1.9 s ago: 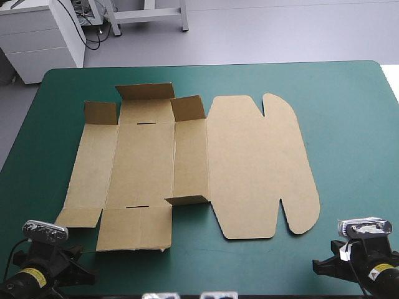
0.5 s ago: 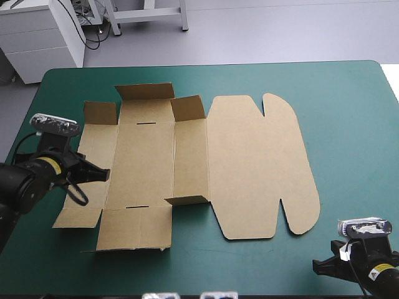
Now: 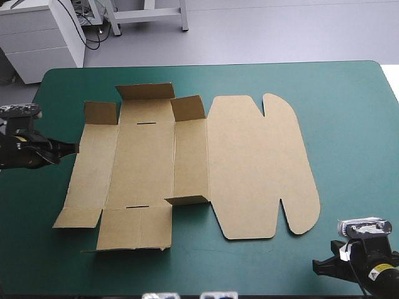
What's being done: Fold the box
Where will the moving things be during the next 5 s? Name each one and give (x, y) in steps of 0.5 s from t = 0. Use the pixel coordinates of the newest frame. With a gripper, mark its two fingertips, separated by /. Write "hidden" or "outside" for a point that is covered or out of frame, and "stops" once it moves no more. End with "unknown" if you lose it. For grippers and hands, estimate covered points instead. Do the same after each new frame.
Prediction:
brown cardboard box: (190, 167) (190, 167) (190, 167) (190, 167) (190, 167) (191, 166) (194, 166) (184, 163) (203, 161) (204, 158) (204, 156)
left gripper: (47, 151)/(51, 153) (35, 165)/(41, 170) (41, 176)/(48, 178) (50, 188)/(58, 186) (71, 196)/(76, 189) (84, 189)/(88, 183) (102, 184)/(106, 181) (88, 165)/(92, 163) (120, 106)/(124, 107) (154, 89)/(157, 93) (178, 78)/(179, 84)
right gripper: (336, 251)/(340, 250) (336, 251)/(340, 250) (336, 251)/(340, 250) (336, 251)/(340, 250) (336, 251)/(340, 250) (336, 251)/(340, 250) (336, 251)/(340, 250) (336, 251)/(340, 250) (336, 251)/(340, 250) (336, 250)/(339, 249) (333, 244)/(337, 242)

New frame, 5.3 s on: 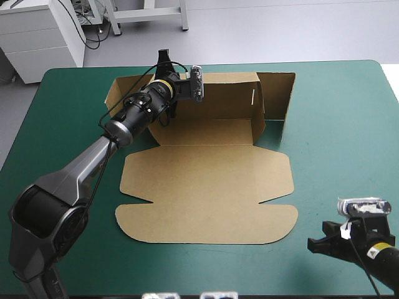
right gripper: (329, 232)/(332, 231) (320, 137)/(324, 135) (296, 83)/(299, 80) (271, 80)/(273, 78) (270, 98)/(273, 97) (270, 117)/(274, 116) (274, 120)/(277, 119) (280, 113)/(283, 111) (267, 86)/(270, 84) (264, 91)/(268, 90) (267, 113)/(270, 112)

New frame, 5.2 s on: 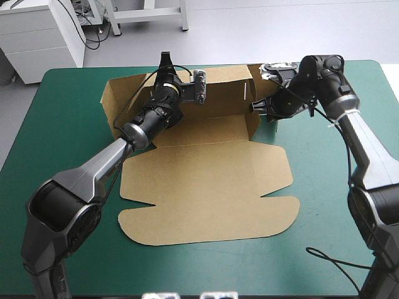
brown cardboard box: (201, 153) (201, 153) (201, 153) (201, 153) (201, 153) (201, 153) (201, 153) (201, 153) (200, 152) (198, 152) (199, 169)
left gripper: (179, 75)/(180, 81) (179, 75)/(180, 81) (179, 75)/(180, 81) (179, 75)/(180, 81) (179, 75)/(180, 81) (179, 75)/(180, 81) (179, 75)/(180, 81) (179, 75)/(180, 81) (177, 75)/(178, 81) (170, 77)/(172, 83) (171, 90)/(172, 96)
right gripper: (267, 121)/(271, 121) (280, 129)/(284, 127) (285, 125)/(288, 124) (276, 106)/(279, 104) (267, 86)/(270, 84) (266, 100)/(269, 99) (264, 116)/(268, 115) (287, 147)/(290, 146) (312, 169)/(316, 167) (317, 174)/(320, 172) (317, 173)/(320, 171)

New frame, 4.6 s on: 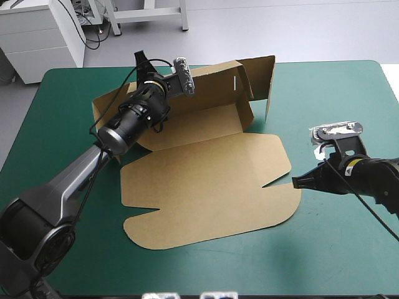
brown cardboard box: (198, 153) (199, 173) (200, 194) (204, 208) (214, 204) (222, 200) stops
left gripper: (168, 78)/(170, 83) (171, 93)/(173, 99) (174, 109)/(175, 114) (180, 117)/(181, 123) (188, 114)/(189, 119) (190, 112)/(191, 118) (191, 118)/(191, 123) stops
right gripper: (317, 174)/(320, 173) (316, 173)/(320, 171) (316, 171)/(320, 169) (316, 170)/(320, 168) (315, 170)/(319, 168) (313, 163)/(316, 161) (307, 148)/(310, 146) (300, 88)/(303, 86) (292, 94)/(295, 93) (292, 118)/(294, 116) (283, 138)/(285, 135)

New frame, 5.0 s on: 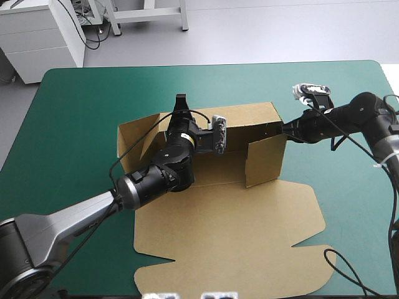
brown cardboard box: (223, 201) (223, 200) (223, 200) (223, 200) (223, 199) (223, 198) (223, 197) (223, 196) (223, 195) (223, 202) (215, 208)
left gripper: (191, 118)/(191, 124) (190, 116)/(190, 121) (190, 115)/(190, 121) (190, 115)/(190, 121) (190, 113)/(191, 122) (193, 110)/(194, 125) (195, 106)/(196, 127) (207, 111)/(206, 136) (221, 118)/(219, 147) (105, 86)/(134, 106) (25, 104)/(63, 113)
right gripper: (283, 137)/(285, 135) (277, 149)/(279, 146) (275, 151)/(278, 152) (270, 148)/(273, 151) (263, 141)/(267, 144) (263, 138)/(269, 140) (262, 134)/(270, 137) (262, 132)/(271, 135) (263, 131)/(271, 134) (258, 140)/(267, 142) (264, 151)/(276, 151)

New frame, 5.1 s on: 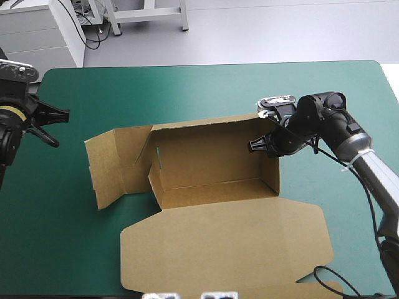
brown cardboard box: (213, 210) (216, 209) (219, 209) (219, 209) (219, 209) (219, 209) (218, 209) (220, 196) (213, 166) (202, 158) (199, 159)
left gripper: (9, 110)/(48, 117) (11, 121)/(49, 127) (15, 129)/(51, 135) (22, 132)/(54, 136) (39, 137)/(53, 139) (48, 139)/(53, 141) (51, 140)/(55, 141) (42, 142)/(45, 145) (78, 120)/(79, 123) (114, 114)/(114, 118) (117, 113)/(117, 116)
right gripper: (266, 154)/(279, 153) (258, 149)/(272, 147) (253, 140)/(267, 137) (262, 108)/(273, 106) (257, 114)/(273, 111) (253, 132)/(268, 129) (250, 142)/(259, 140) (258, 131)/(265, 129) (265, 103)/(272, 104) (257, 93)/(263, 95) (254, 92)/(260, 94)

